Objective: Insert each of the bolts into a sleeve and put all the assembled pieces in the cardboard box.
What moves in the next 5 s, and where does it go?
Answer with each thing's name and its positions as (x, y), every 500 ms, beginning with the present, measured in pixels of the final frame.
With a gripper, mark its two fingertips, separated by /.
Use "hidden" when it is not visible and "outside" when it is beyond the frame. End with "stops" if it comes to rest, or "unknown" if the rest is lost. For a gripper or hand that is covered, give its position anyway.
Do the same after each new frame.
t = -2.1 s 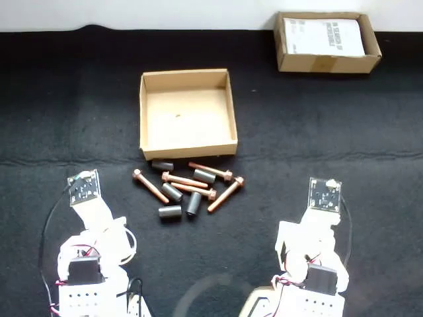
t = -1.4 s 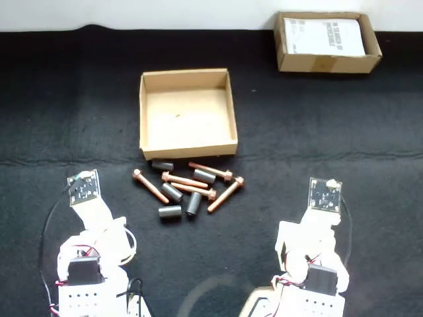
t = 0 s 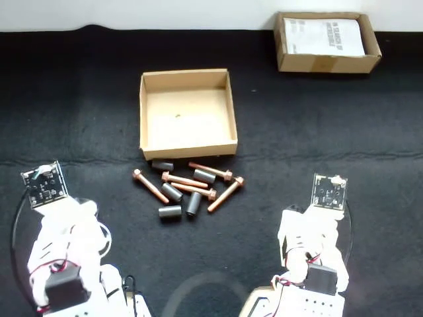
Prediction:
dark metal sleeve: (194, 203) (194, 203) (194, 203) (194, 203) (194, 203) (194, 203) hidden (178, 199) stops
dark metal sleeve: (172, 192) (172, 192) (172, 192) (172, 192) (172, 192) (172, 192) (167, 192) (163, 192) stops
copper bolt: (226, 194) (226, 194) (226, 194) (226, 194) (226, 194) (226, 194) hidden hidden (216, 180) hidden hidden
copper bolt: (194, 190) (194, 190) (194, 190) (194, 190) (194, 190) hidden hidden (185, 181) hidden hidden hidden
copper bolt: (211, 170) (211, 170) (211, 170) (211, 170) (211, 170) hidden hidden hidden (211, 158) stops
left gripper: (77, 200)/(83, 199) (75, 209)/(102, 203) (69, 209)/(108, 201) (69, 209)/(108, 201) (61, 230)/(96, 226) (61, 228)/(96, 223) (59, 225)/(93, 218) stops
right gripper: (293, 205)/(298, 206) (283, 187)/(306, 192) (277, 183)/(310, 186) (266, 192)/(299, 186) (226, 192)/(254, 188) (188, 209)/(215, 203) (183, 202)/(209, 198) (171, 192)/(198, 188) (160, 189)/(187, 185) (167, 194)/(193, 193) (173, 197)/(196, 198)

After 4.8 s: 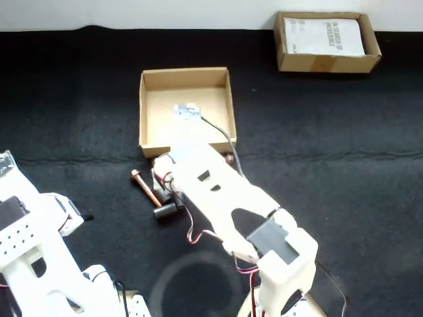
dark metal sleeve: (178, 199) (180, 198) (182, 197) (186, 195) (210, 168) hidden hidden hidden hidden hidden hidden
left gripper: (59, 225)/(94, 217) (59, 223)/(93, 215) (58, 221)/(91, 213) (61, 222)/(94, 215) (79, 209)/(115, 208) (119, 196)/(151, 205) (149, 191)/(179, 209) (139, 187)/(165, 209) (158, 185)/(179, 211) (190, 175)/(203, 203) (217, 164)/(224, 193)
right gripper: (172, 197)/(198, 198) (174, 197)/(194, 197) (176, 197)/(190, 197) (179, 195)/(192, 194) (203, 168)/(217, 166) (272, 192)/(287, 195) (322, 216)/(337, 224) (329, 224)/(342, 233) (332, 224)/(344, 234) (331, 220)/(343, 229) (331, 217)/(342, 226)

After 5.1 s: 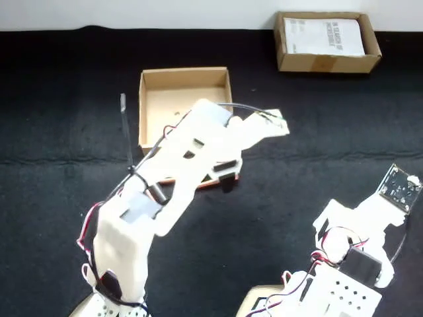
dark metal sleeve: hidden hidden hidden hidden hidden hidden (269, 149) (255, 146) (254, 146) hidden hidden
copper bolt: (216, 180) (216, 180) hidden hidden hidden hidden (191, 136) (183, 152) (240, 121) hidden (264, 111)
left gripper: (221, 162)/(227, 192) (226, 164)/(232, 193) (224, 168)/(226, 177) (223, 134)/(227, 142) (212, 128)/(217, 134) (199, 124)/(208, 127) (186, 123)/(196, 124) (179, 135)/(189, 136) (236, 114)/(248, 119) (253, 114)/(264, 119) (260, 108)/(271, 113)
right gripper: (331, 217)/(342, 225) (332, 215)/(344, 223) (332, 215)/(344, 223) (321, 207)/(333, 213) (302, 185)/(315, 189) (281, 162)/(296, 164) (261, 141)/(277, 142) (246, 140)/(262, 139) stops

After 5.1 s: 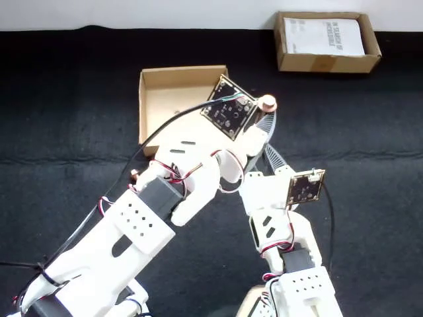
dark metal sleeve: hidden hidden hidden hidden hidden (252, 153) (254, 163) (261, 139) (262, 116) hidden hidden
copper bolt: (264, 111) (267, 117) (264, 124) (258, 135) (254, 145) (252, 151) (254, 160) (261, 138) (257, 107) (245, 89) (225, 100)
left gripper: (262, 107)/(273, 112) (265, 113)/(275, 118) (262, 121)/(272, 126) (254, 125)/(272, 137) (247, 118)/(288, 147) (172, 109)/(180, 116) (81, 135)/(86, 135) (73, 168)/(78, 168) (85, 196)/(90, 195) (91, 207)/(96, 206) (91, 207)/(96, 206)
right gripper: (245, 140)/(261, 139) (245, 140)/(261, 139) (245, 140)/(261, 139) (245, 141)/(261, 140) (245, 141)/(261, 140) (243, 146)/(261, 145) (245, 156)/(263, 156) (251, 132)/(270, 132) (246, 96)/(267, 96) (236, 75)/(255, 75) (217, 90)/(234, 88)

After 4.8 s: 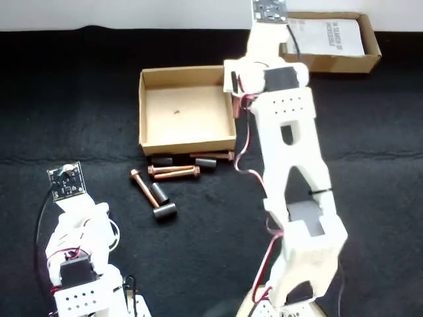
copper bolt: (237, 93) (207, 109) (196, 113) hidden (194, 116) stops
left gripper: (91, 207)/(96, 206) (91, 207)/(96, 206) (91, 207)/(96, 206) (91, 207)/(96, 206) (91, 207)/(96, 206) (91, 207)/(96, 206) (91, 207)/(96, 206) (91, 207)/(96, 206) (89, 208)/(94, 207) (74, 213)/(80, 211) (57, 229)/(62, 226)
right gripper: (229, 82)/(247, 81) (200, 101)/(214, 100) (186, 105)/(206, 103) (175, 116)/(201, 111) (137, 148)/(161, 137) (159, 201)/(170, 180) (170, 212)/(174, 191) (173, 216)/(172, 194) (157, 214)/(155, 193) (152, 216)/(150, 195) (150, 219)/(147, 199)

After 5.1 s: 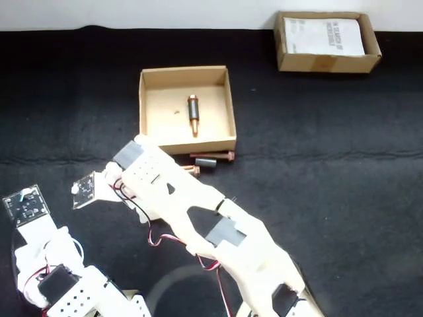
dark metal sleeve: hidden hidden hidden hidden hidden hidden hidden (243, 90) (302, 119) (299, 168) (284, 179)
left gripper: (54, 232)/(59, 230) (45, 236)/(50, 234) (39, 236)/(44, 234) (39, 236)/(44, 234) (39, 236)/(44, 234) (41, 235)/(46, 232) (51, 233)/(56, 230) (66, 231)/(71, 229) (80, 214)/(85, 212) (92, 199)/(105, 194) (94, 178)/(120, 164)
right gripper: (149, 220)/(146, 199) (146, 221)/(143, 200) (147, 225)/(144, 205) (155, 220)/(152, 203) (162, 215)/(159, 202) (162, 190)/(161, 176) (184, 151)/(193, 138) (221, 107)/(245, 96) (287, 118)/(315, 118) (286, 168)/(310, 168) (272, 178)/(293, 179)

